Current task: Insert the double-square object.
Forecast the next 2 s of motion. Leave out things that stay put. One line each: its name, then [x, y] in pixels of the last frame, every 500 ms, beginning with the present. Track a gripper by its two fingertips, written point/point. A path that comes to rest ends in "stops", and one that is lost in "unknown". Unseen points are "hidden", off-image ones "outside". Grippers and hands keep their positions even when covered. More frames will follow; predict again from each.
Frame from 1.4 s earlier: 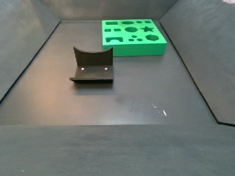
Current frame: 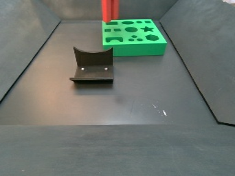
red double-square peg: [110, 1] [113, 6] [112, 10] [113, 15] [116, 20]
robot gripper: outside outside [110, 7]/[111, 4] [112, 11]/[112, 8] [115, 16]/[115, 13]

